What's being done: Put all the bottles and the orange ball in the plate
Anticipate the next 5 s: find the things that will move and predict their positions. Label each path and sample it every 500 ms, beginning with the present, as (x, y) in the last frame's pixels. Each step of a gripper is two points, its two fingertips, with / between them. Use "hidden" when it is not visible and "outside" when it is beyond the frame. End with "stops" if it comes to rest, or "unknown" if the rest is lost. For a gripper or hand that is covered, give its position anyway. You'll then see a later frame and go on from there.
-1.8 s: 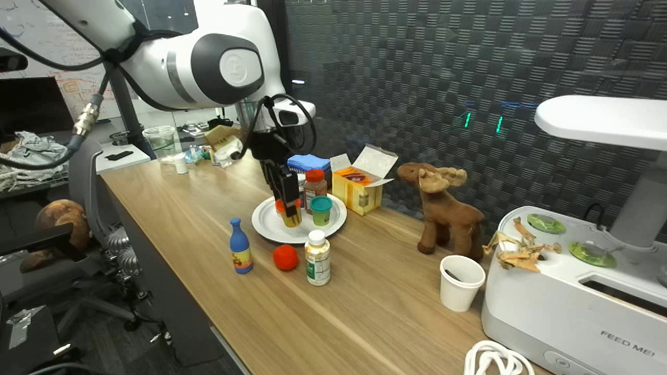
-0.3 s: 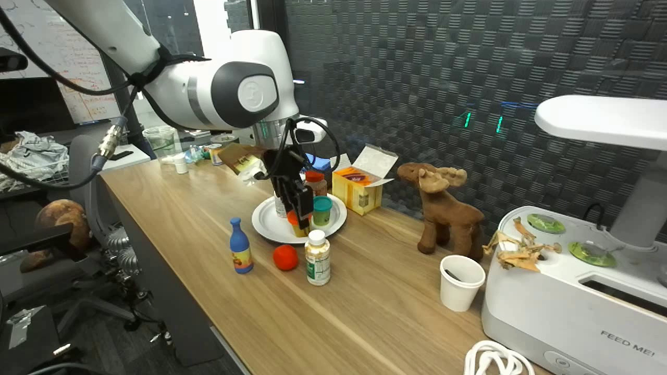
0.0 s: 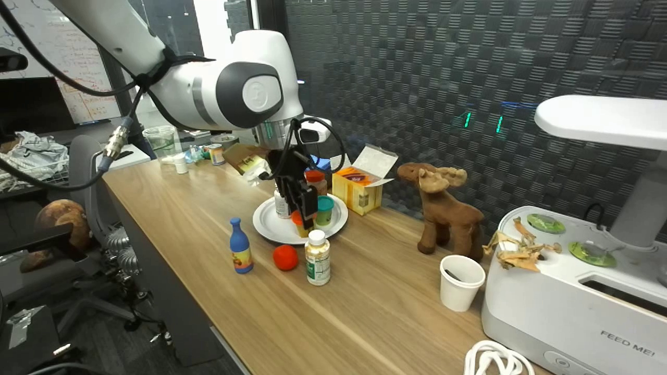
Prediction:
vitamin bottle with green label: (318, 258) (318, 258) (318, 258) (318, 258) (318, 258) (318, 258) (317, 258) (316, 256) (316, 217) (305, 181) (310, 181)
gripper: (308, 227)/(296, 218) (313, 226)/(294, 212) (309, 205)/(289, 190) (285, 197)/(271, 180) (286, 232)/(277, 205) (304, 251)/(297, 222) (312, 249)/(309, 230) (311, 245)/(310, 236) (310, 205)/(309, 199) (296, 159)/(293, 156) (305, 169)/(301, 166)

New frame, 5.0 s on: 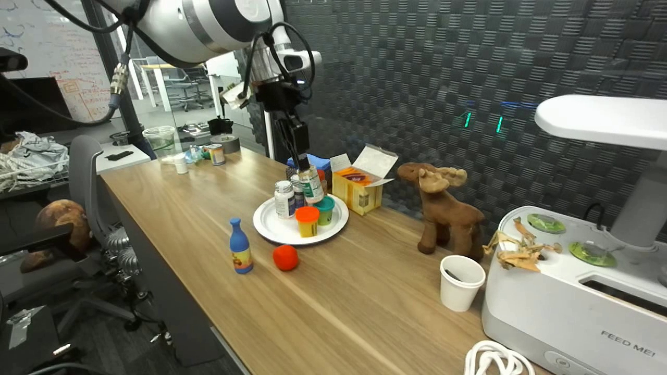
vitamin bottle with green label: (310, 181) (307, 176) (301, 176) (296, 187) (302, 194) stops
gripper: (305, 169)/(301, 166) (304, 164)/(298, 161) (299, 164)/(293, 162) (293, 176)/(288, 173) (301, 185)/(296, 182) (304, 192)/(294, 185) (300, 187)/(288, 171) (268, 182)/(266, 164) (231, 204)/(235, 182) (229, 229)/(235, 203) (233, 240)/(237, 213)

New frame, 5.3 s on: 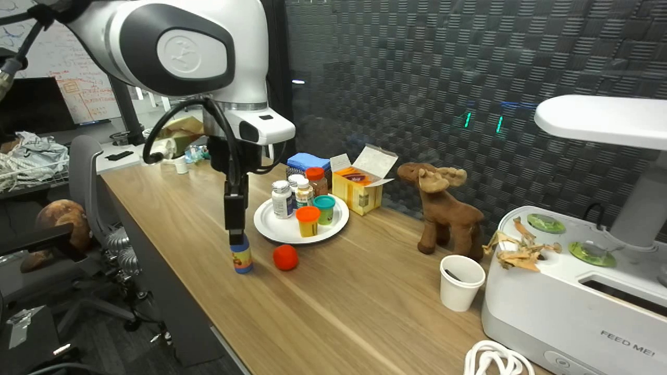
blue toy bottle: (241, 248) (241, 249) (242, 240) (271, 211) (290, 204) (296, 204) stops
gripper: (237, 243)/(239, 221) (240, 236)/(240, 229) (241, 225)/(241, 219) (272, 193)/(270, 190) (292, 190)/(289, 187) (298, 189)/(295, 186) (298, 195)/(294, 192) (298, 195)/(292, 190) (304, 190)/(288, 179) (298, 179)/(282, 169) (276, 209)/(262, 196)

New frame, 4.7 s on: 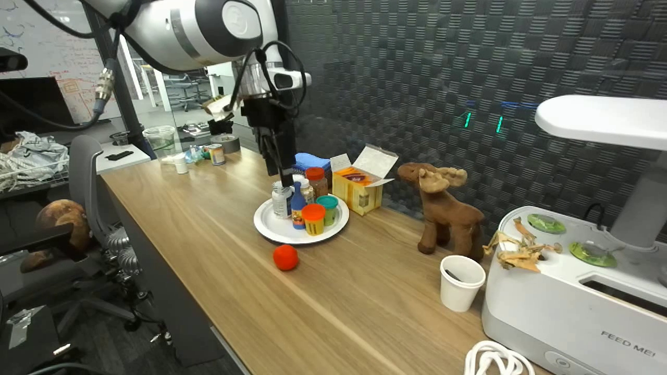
orange ball: (286, 257) (286, 257) (286, 257) (286, 257) (286, 257) (286, 257) (285, 257) (286, 257) (293, 248) (283, 229) (275, 225)
gripper: (289, 185)/(275, 175) (277, 222)/(262, 207) (292, 262)/(277, 239) (301, 259)/(280, 236) (288, 259)/(263, 236) (282, 271)/(257, 247) (290, 273)/(264, 251) (296, 268)/(279, 256) (302, 260)/(289, 248) (294, 238)/(282, 229) (283, 233)/(270, 226)

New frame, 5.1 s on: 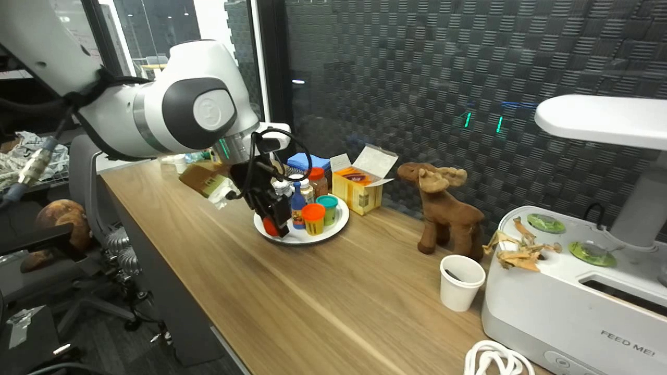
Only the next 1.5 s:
gripper: (283, 233)/(270, 226) (285, 227)/(269, 220) (280, 221)/(253, 213) (234, 216)/(207, 199)

